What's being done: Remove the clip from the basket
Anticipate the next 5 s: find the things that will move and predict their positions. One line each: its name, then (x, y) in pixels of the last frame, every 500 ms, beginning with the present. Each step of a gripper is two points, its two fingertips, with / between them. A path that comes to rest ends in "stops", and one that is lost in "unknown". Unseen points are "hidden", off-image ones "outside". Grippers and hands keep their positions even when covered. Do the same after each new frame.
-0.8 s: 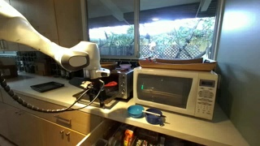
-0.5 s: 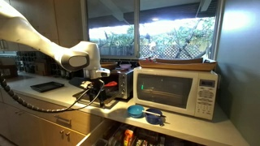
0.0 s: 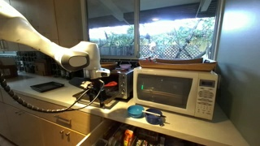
gripper: (102, 106)/(92, 102) (104, 86)/(96, 82) (104, 50)/(96, 48) (104, 47)/(96, 46) (101, 49)/(93, 48) (105, 55)/(96, 54) (106, 56)/(98, 55) (108, 61)/(103, 60) (111, 63)/(106, 62) (113, 63)/(108, 61) (112, 67)/(109, 65)

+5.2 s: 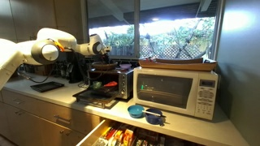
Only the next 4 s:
small dark clip: hidden hidden (110, 62) (115, 62) (119, 61) (120, 63) (122, 66) stops
gripper: (112, 66)/(109, 65) (112, 66)/(111, 65) (112, 63)/(112, 63) (111, 53)/(111, 53) (119, 58)/(119, 58) (120, 61)/(120, 61) (124, 68)/(124, 68) stops

